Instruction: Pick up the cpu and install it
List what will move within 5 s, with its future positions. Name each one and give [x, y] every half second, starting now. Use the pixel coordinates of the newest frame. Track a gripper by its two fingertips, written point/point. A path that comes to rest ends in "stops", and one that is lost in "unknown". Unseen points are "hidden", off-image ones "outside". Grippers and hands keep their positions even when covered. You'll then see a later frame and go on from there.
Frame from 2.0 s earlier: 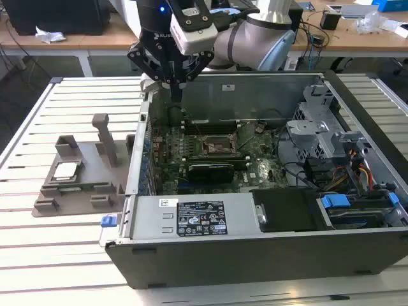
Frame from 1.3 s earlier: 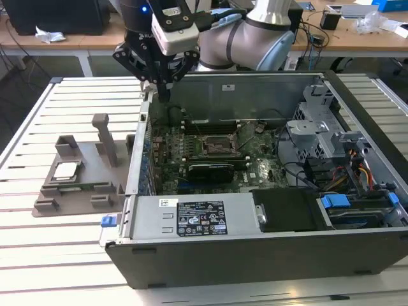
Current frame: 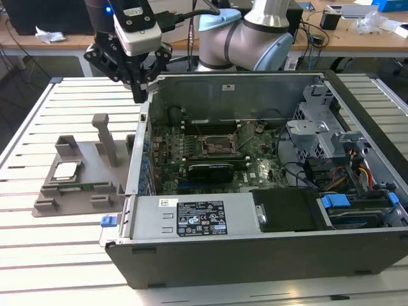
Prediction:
gripper: [142, 101]/[142, 101] [134, 101]/[134, 101] [127, 101]/[126, 101] [114, 101]/[113, 101] [106, 101]/[106, 101] [98, 101]/[98, 101] [92, 102]/[92, 102] [83, 102]/[82, 102] [74, 102]/[74, 102] [64, 102]/[64, 102] [47, 102]/[46, 102]

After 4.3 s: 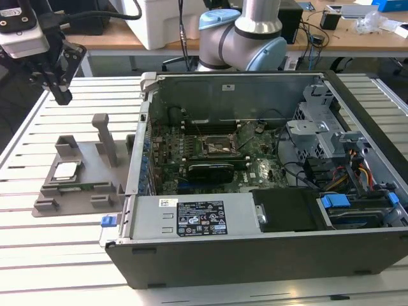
gripper: [68, 102]/[68, 102] [54, 103]/[53, 102] [38, 101]/[37, 101] [20, 99]/[20, 99] [20, 99]/[19, 99] [20, 99]/[19, 99] [20, 99]/[19, 99] [27, 99]/[12, 99] [33, 98]/[4, 98] [31, 101]/[0, 102] [31, 101]/[0, 103]

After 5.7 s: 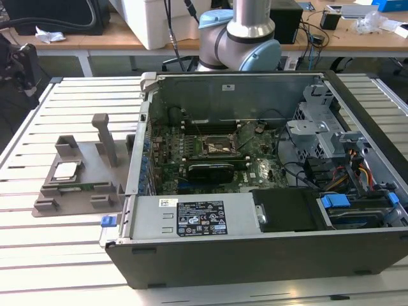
gripper: [35, 108]/[4, 109] [36, 111]/[7, 112] [38, 114]/[9, 115] [40, 117]/[11, 119] [41, 120]/[13, 122] [43, 123]/[15, 125] [44, 126]/[16, 127] [46, 128]/[18, 130] [47, 131]/[20, 133] [49, 134]/[22, 136] [50, 137]/[23, 139]

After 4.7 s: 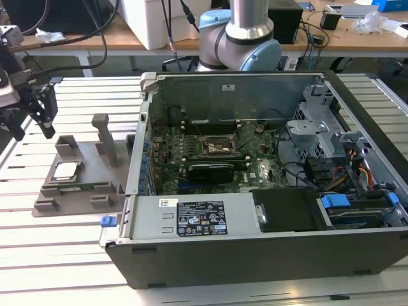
gripper: [50, 136]/[22, 137] [51, 138]/[24, 139] [52, 140]/[25, 141] [53, 142]/[27, 143] [54, 144]/[28, 145] [55, 145]/[29, 147] [56, 147]/[30, 148] [57, 149]/[31, 151] [58, 151]/[33, 153] [61, 153]/[36, 154] [63, 154]/[38, 156]

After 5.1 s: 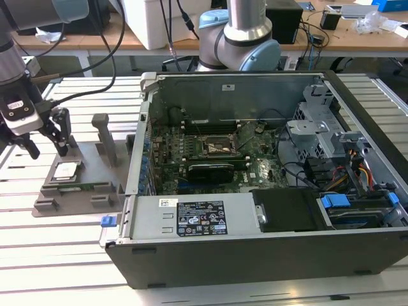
gripper: [63, 154]/[38, 156] [63, 154]/[38, 157] [64, 155]/[39, 158] [65, 156]/[40, 159] [66, 159]/[41, 162] [69, 163]/[44, 166] [71, 161]/[47, 164] [74, 164]/[51, 167] [75, 166]/[52, 168] [76, 168]/[53, 171] [76, 169]/[52, 172]

